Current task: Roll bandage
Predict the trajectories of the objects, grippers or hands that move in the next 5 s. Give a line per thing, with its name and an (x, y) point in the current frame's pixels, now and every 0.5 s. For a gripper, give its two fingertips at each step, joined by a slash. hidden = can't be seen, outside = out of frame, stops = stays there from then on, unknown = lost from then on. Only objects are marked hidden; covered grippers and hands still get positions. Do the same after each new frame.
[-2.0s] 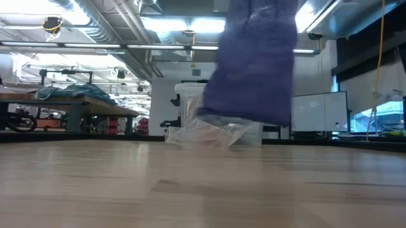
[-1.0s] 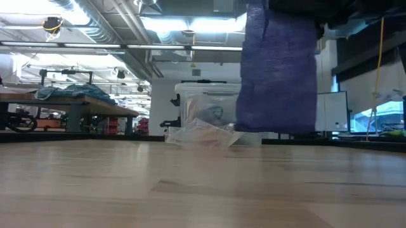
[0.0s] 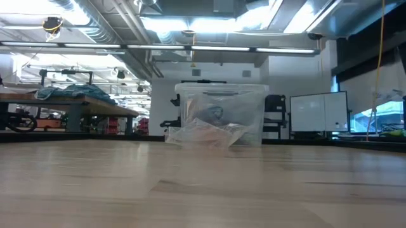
purple bandage: hidden hidden hidden (246, 9) (253, 8) (261, 7) (266, 12) (264, 37) (262, 63) (276, 50) (294, 28)
left gripper: outside outside outside outside outside outside (185, 30)/(191, 28) (181, 32)/(188, 30) (177, 34)/(185, 33) outside outside

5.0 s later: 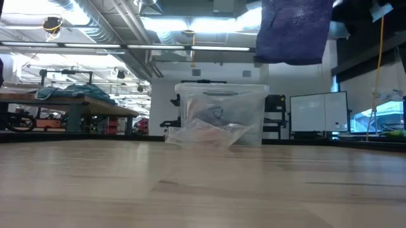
purple bandage: (294, 28) (292, 23) hidden hidden (301, 6) (309, 16) (289, 30) (293, 28) (293, 25) (275, 22) (256, 24)

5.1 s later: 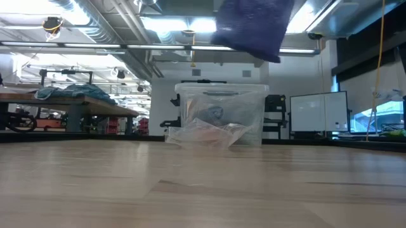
purple bandage: (252, 24) (260, 23) hidden hidden hidden hidden hidden (259, 13) (266, 21) (277, 36) (289, 51)

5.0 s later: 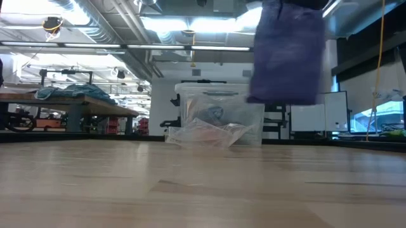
purple bandage: (289, 51) (292, 27) (294, 18) (296, 16) (285, 9) (270, 2) hidden hidden hidden hidden hidden

